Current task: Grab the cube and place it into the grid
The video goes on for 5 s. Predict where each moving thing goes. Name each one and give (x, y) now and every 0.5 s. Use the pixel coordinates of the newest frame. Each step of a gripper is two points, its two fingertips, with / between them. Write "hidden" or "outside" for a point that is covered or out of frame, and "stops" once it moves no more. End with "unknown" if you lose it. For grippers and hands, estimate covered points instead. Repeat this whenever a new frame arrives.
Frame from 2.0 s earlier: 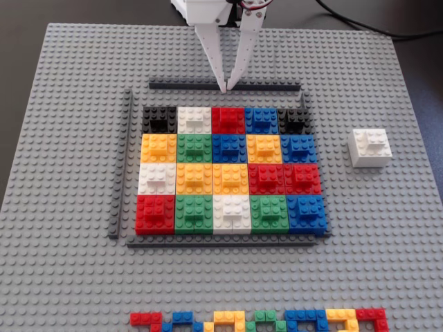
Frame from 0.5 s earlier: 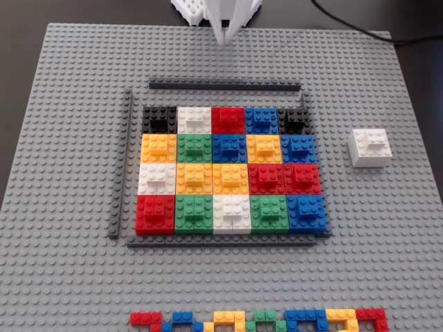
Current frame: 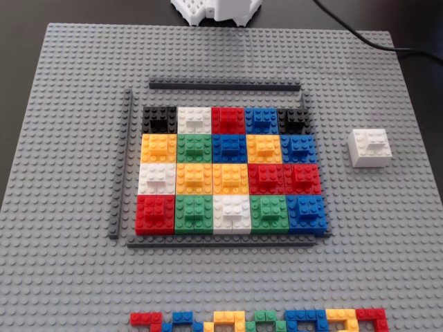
white lego cube: (370, 147) (370, 147) (370, 147) (370, 147) (370, 147) (370, 147) (370, 148) (373, 146) (374, 120) (354, 69) (313, 72)
white robot gripper: outside (344, 10)/(348, 8) (376, 69)/(383, 66) (382, 105)/(405, 102) (371, 125)/(417, 125) (363, 142)/(426, 144) (363, 142)/(399, 144) (366, 139)/(389, 138) (367, 110)/(391, 110) (346, 56)/(372, 56) (305, 60)/(329, 59)

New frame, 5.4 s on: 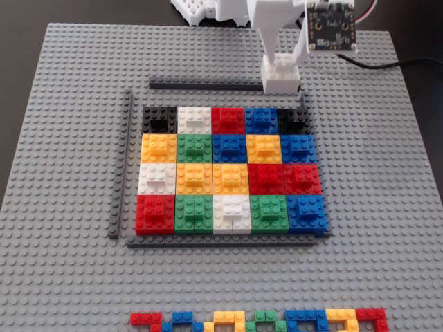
white lego cube: (280, 74) (283, 81) (285, 89) (287, 95) stops
white robot gripper: (271, 64)/(294, 62) (274, 72)/(296, 71) (276, 81)/(298, 80) (278, 88)/(300, 87) (279, 91)/(302, 89) (281, 93)/(303, 91) (281, 94)/(306, 94) (281, 94)/(319, 92) (282, 92)/(334, 86) (291, 74)/(341, 71) (293, 30)/(318, 26)

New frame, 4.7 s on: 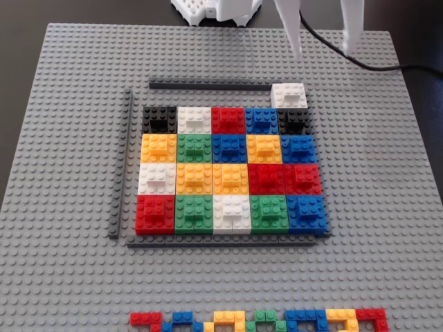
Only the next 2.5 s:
white robot gripper: (298, 59)/(347, 55) (290, 11)/(298, 6) (259, 34)/(264, 30) (248, 57)/(254, 53) (238, 79)/(243, 76) (231, 93)/(237, 89)

